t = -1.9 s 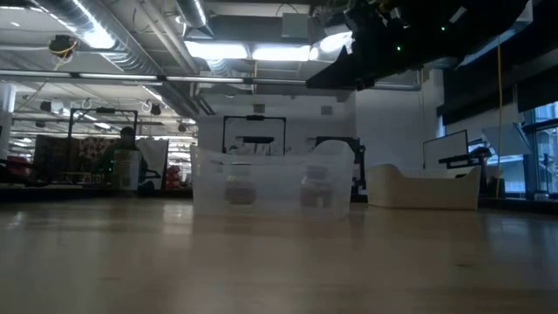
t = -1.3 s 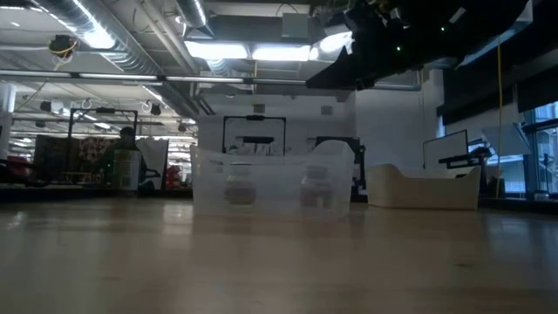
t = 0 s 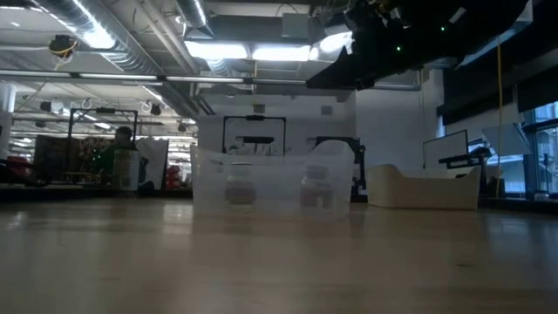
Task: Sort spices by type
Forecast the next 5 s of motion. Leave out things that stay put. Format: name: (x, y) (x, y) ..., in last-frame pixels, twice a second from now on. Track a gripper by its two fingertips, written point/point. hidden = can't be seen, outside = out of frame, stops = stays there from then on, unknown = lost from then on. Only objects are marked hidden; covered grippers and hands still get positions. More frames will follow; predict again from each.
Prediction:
dark spice jar: hidden hidden hidden hidden (3, 170) (3, 170) (3, 170) (3, 170) (23, 160) (112, 128) (228, 94)
robot's left gripper: outside outside outside outside outside (3, 69)/outside outside outside (7, 142)/outside (159, 97)/(151, 96) (228, 82)/(227, 81)
robot's right gripper: (307, 86)/(307, 86) (307, 86)/(307, 86) (307, 86)/(307, 86) (307, 86)/(307, 86) (307, 86)/(307, 87) (307, 86)/(307, 87) (307, 86)/(307, 86) (307, 86)/(307, 86) (307, 86)/(307, 86) (311, 97)/(311, 97) (321, 118)/(321, 118)

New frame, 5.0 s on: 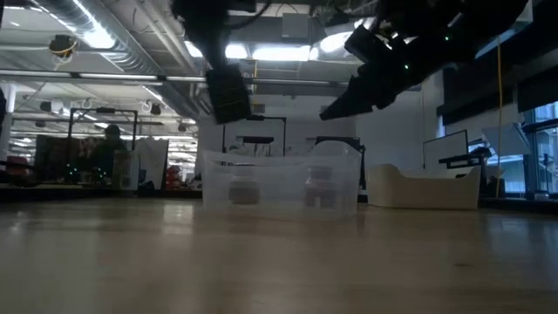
dark spice jar: (228, 94) (276, 94) (273, 133) (266, 160) hidden hidden hidden hidden hidden hidden hidden
robot's left gripper: (228, 82)/(227, 81) (271, 83)/(273, 85) (270, 121)/(270, 124) (267, 149)/(267, 152) (263, 165)/(264, 168) (263, 152)/(264, 158) (269, 133)/(271, 136) (263, 154)/(263, 159) (252, 159)/(251, 162) (232, 117)/(232, 116) (202, 119)/(198, 113)
robot's right gripper: (321, 118)/(321, 118) (339, 143)/(339, 143) (342, 146)/(342, 146) (336, 139)/(336, 139) (334, 137)/(334, 137) (334, 137)/(334, 137) (334, 137)/(334, 137) (334, 136)/(333, 136) (334, 136)/(333, 136) (334, 137)/(334, 137) (331, 102)/(331, 103)

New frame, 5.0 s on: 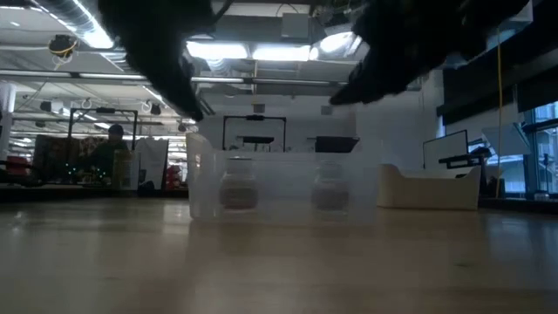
robot's left gripper: (202, 119)/(198, 113) (192, 121)/(183, 109) (205, 88)/(195, 66) (209, 81)/(199, 57) (209, 83)/(198, 60) (210, 83)/(200, 61) (210, 83)/(200, 62) (210, 83)/(200, 62) (210, 83)/(200, 62) (210, 83)/(200, 62) (181, 95)/(162, 77)
robot's right gripper: (331, 102)/(331, 103) (399, 26)/(397, 27) outside outside outside outside outside outside outside outside (415, 32)/(403, 46)

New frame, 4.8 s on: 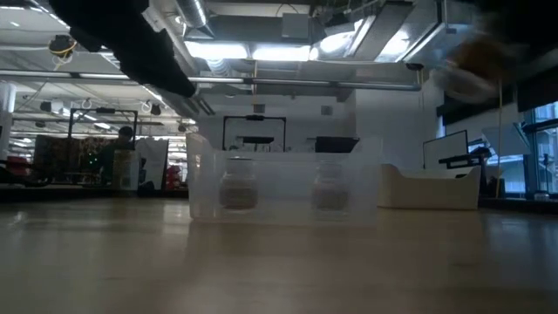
small glass jar of brown spice: (481, 59) (332, 44) (302, 70) (292, 120) (293, 156) (286, 161) (287, 174) (290, 181) (297, 185) stops
robot's left gripper: (192, 91)/(177, 71) (163, 133)/(147, 124) (152, 154)/(138, 149) (147, 154)/(134, 146) (148, 154)/(137, 144) (148, 153)/(138, 143) (150, 152)/(139, 141) (151, 150)/(140, 139) (151, 150)/(140, 140) (154, 150)/(142, 141) (179, 145)/(170, 142)
robot's right gripper: (511, 45)/(486, 60) (349, 38)/(343, 50) (310, 65)/(310, 74) (303, 116)/(302, 118) (304, 158)/(303, 155) (291, 159)/(291, 157) (297, 168)/(297, 166) (300, 176)/(300, 173) (296, 174)/(295, 171) (319, 77)/(311, 84) (386, 91)/(369, 85)

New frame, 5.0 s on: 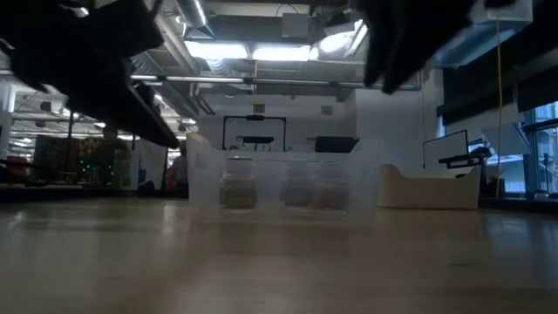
robot's left gripper: (179, 145)/(170, 142) (248, 60)/(242, 42) outside outside outside outside outside outside outside outside outside
robot's right gripper: (386, 91)/(369, 85) (419, 126)/(404, 120) (410, 122)/(398, 116) (399, 116)/(390, 111) (395, 115)/(386, 108) (396, 115)/(386, 108) (395, 115)/(385, 108) (395, 115)/(385, 108) (394, 114)/(384, 107) (394, 115)/(385, 107) (416, 105)/(403, 100)

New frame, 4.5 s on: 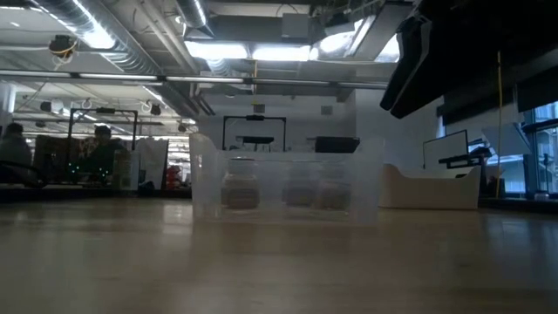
tan spice bottle: hidden hidden hidden (269, 44) (298, 88) (328, 132) (340, 156) (339, 166) stops
robot's left gripper: outside outside (152, 41)/(125, 24) (263, 36)/(261, 26) (310, 75)/(314, 75) (331, 112)/(335, 112) (338, 154)/(336, 159) (344, 152)/(342, 157) (342, 152)/(341, 157) (348, 150)/(344, 156) (349, 148)/(346, 155)
robot's right gripper: (394, 115)/(385, 107) (416, 105)/(403, 100) (425, 81)/(414, 76) (448, 117)/(442, 112) (445, 132)/(443, 123) (445, 138)/(450, 132) (437, 130)/(446, 127) stops

